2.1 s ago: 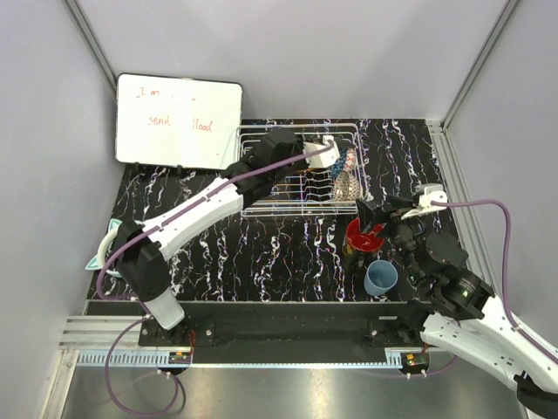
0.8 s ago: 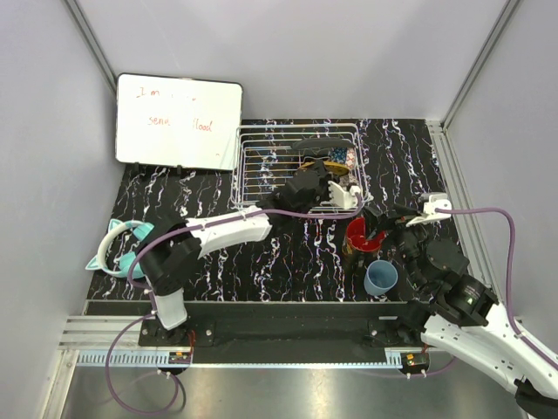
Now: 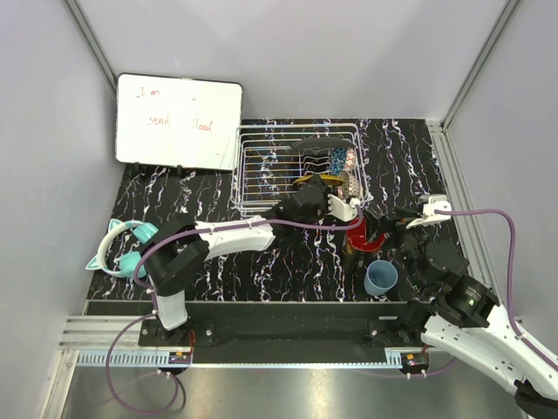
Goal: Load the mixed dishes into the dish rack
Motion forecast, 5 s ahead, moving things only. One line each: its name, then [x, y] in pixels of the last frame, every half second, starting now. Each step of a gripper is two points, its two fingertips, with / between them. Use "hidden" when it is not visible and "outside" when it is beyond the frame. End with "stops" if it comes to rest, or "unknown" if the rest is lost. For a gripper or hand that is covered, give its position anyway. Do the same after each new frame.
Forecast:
yellow plate: [318, 182] [314, 189] [315, 189] [315, 189] [315, 189] [315, 189] [315, 189] [315, 189] [319, 193] [324, 196] [324, 196]
black skull mug with red interior: [362, 243] [362, 243] [362, 243] [362, 243] [362, 243] [362, 243] [360, 245] [355, 254] [351, 259] [349, 260] [347, 261]
robot's left gripper: [318, 177]/[318, 177] [317, 180]/[317, 198] [315, 171]/[316, 199] [270, 157]/[284, 188] [208, 174]/[232, 200] [199, 178]/[226, 198] [213, 173]/[238, 189] [225, 178]/[245, 193] [238, 192]/[255, 207] stops
robot's right gripper: [362, 210]/[390, 207] [360, 210]/[389, 207] [359, 209]/[388, 207] [339, 238]/[364, 235] [329, 249]/[353, 244] [329, 250]/[350, 245] [338, 250]/[341, 249] [336, 255]/[338, 255] [326, 262]/[331, 261] [323, 268]/[330, 265] [325, 267]/[328, 266]

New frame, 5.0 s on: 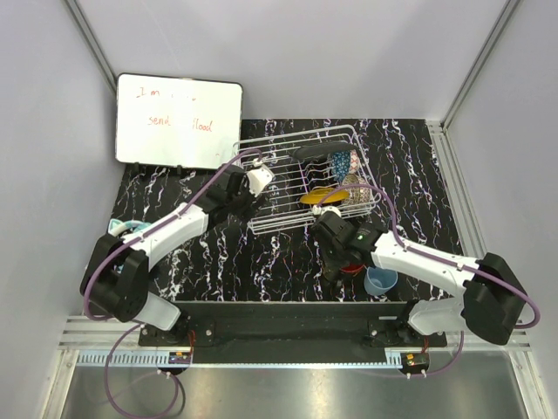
yellow plate: [324, 196] [324, 196] [324, 197] [324, 197] [325, 197] [327, 204] [329, 210] [330, 210] hidden [330, 210] [330, 210]
white wire dish rack: [306, 178] [305, 179] [304, 180] [305, 180] [306, 179] [310, 184] [312, 189] stops
black skull mug with red interior: [347, 261] [341, 264] [340, 265] [340, 265] [340, 265] [340, 265] [340, 264] [311, 236] [291, 192] [292, 153] [278, 146]
black plate: [323, 150] [323, 151] [322, 152] [322, 152] [323, 152] [330, 157] [334, 162] stops
robot's left gripper: [237, 193]/[253, 210] [240, 195]/[255, 212] [234, 194]/[254, 215] [229, 199]/[254, 211] [241, 205]/[249, 208] [244, 208]/[251, 211] [239, 201]/[262, 216] [209, 158]/[240, 172] [218, 169]/[236, 177] [242, 187]/[244, 191] [257, 175]/[265, 181]
robot's right gripper: [325, 267]/[328, 266] [320, 270]/[323, 269] [319, 271]/[322, 270] [318, 271]/[322, 270] [319, 270]/[323, 269] [319, 270]/[323, 269] [319, 271]/[322, 269] [300, 248]/[303, 246] [279, 203]/[282, 201] [282, 168]/[284, 165] [265, 157]/[266, 156]

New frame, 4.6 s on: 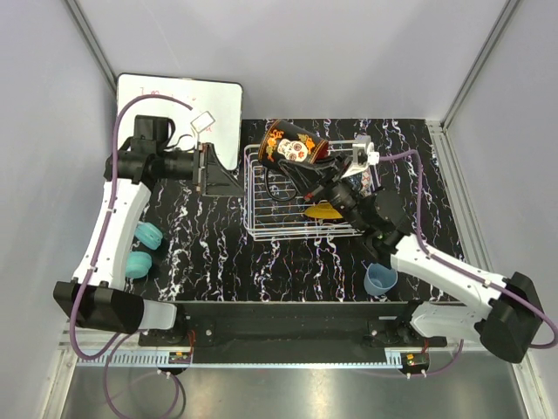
black skull mug with red interior: [292, 148] [276, 145] [268, 137] [264, 130] [260, 124] [258, 119] [256, 115] [256, 113] [259, 111] [247, 122] [263, 151]
robot's left gripper: [244, 188]/[245, 192] [258, 173]/[266, 178] [261, 167]/[269, 166] [261, 169]/[267, 166] [260, 161]/[264, 157] [263, 149]/[264, 147] [261, 149]/[264, 143] [261, 149]/[262, 147] [261, 144]/[262, 142] [246, 148]/[248, 147] [256, 177]/[259, 177]
robot's right gripper: [281, 162]/[283, 160] [264, 158]/[265, 156] [263, 147]/[263, 145] [255, 138]/[256, 137] [252, 132]/[252, 131] [253, 125]/[253, 124] [248, 122]/[249, 121] [250, 125]/[250, 124] [264, 140]/[264, 135] [306, 171]/[307, 161] [353, 190]/[361, 177]

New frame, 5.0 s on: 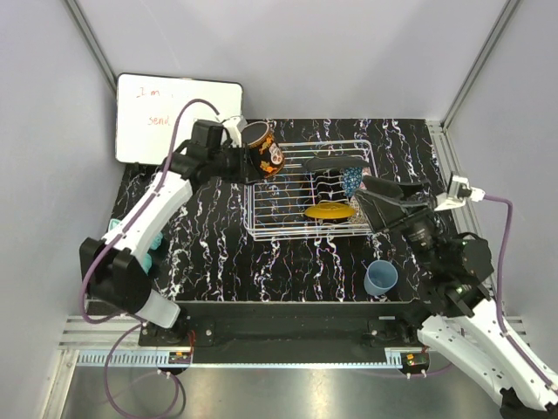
black skull mug with red interior: [262, 151] [269, 157] [276, 165] [280, 166] [279, 171] stops
light blue cup: [380, 278] [380, 278] [380, 278] [380, 278] [380, 278] [380, 278] [380, 278] [380, 278] [380, 278] [372, 277] [336, 226]
robot's left gripper: [256, 177]/[259, 177] [258, 176]/[262, 177] [267, 186]/[270, 187] [271, 184]/[275, 185] [272, 190]/[275, 191] [264, 195]/[283, 202] [260, 171]/[287, 179] [239, 169]/[266, 184] [234, 177]/[260, 195] [231, 182]/[257, 200] [224, 159]/[253, 170]
robot's right gripper: [354, 190]/[361, 177] [355, 192]/[368, 187] [355, 194]/[370, 194] [356, 198]/[373, 199] [358, 198]/[376, 200] [358, 199]/[377, 202] [335, 204]/[363, 209] [348, 251]/[378, 257] [351, 275]/[376, 280] [358, 281]/[359, 281] [319, 212]/[320, 212]

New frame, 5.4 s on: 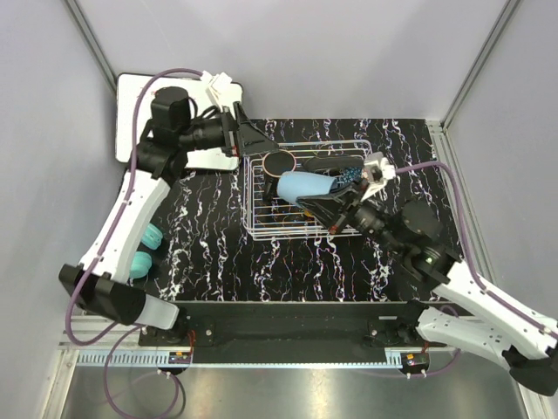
light blue cup: [307, 188] [283, 178] [279, 167] [274, 161] [272, 160] [261, 154] [270, 176] [278, 195] [284, 210] stops
robot's left gripper: [266, 145]/[278, 145] [279, 149]/[280, 143] [278, 156]/[275, 149] [283, 165]/[281, 158] [285, 165]/[283, 160] [272, 158]/[273, 155] [269, 180]/[285, 194] [271, 189]/[286, 204] [276, 206]/[289, 223] [275, 209]/[286, 226] [273, 204]/[288, 226]
robot's right gripper: [299, 200]/[299, 199] [276, 192]/[277, 191] [269, 182]/[269, 181] [271, 173]/[271, 172] [268, 173]/[269, 171] [302, 208]/[315, 186] [342, 220]/[357, 201] [342, 222]/[360, 209] [346, 224]/[366, 214] stops

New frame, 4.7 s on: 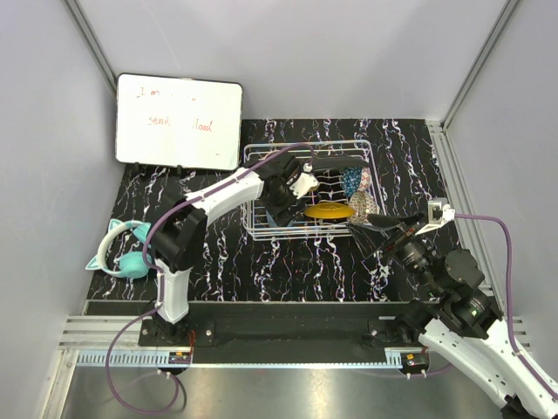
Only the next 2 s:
robot's left gripper: [275, 209]/[286, 226] [274, 204]/[288, 226] [271, 197]/[285, 221] [249, 176]/[268, 201] [210, 185]/[237, 206]

